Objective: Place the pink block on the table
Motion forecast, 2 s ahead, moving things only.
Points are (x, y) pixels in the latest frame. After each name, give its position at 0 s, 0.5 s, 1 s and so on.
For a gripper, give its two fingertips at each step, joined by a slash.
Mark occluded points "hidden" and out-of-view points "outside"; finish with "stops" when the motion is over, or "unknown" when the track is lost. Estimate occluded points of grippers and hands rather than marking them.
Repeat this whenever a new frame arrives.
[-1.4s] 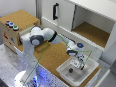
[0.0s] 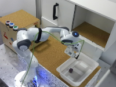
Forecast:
gripper: (72, 50)/(70, 49) (66, 48)/(64, 47) (64, 51)/(63, 50) (64, 54)/(62, 53) (65, 54)/(62, 52)

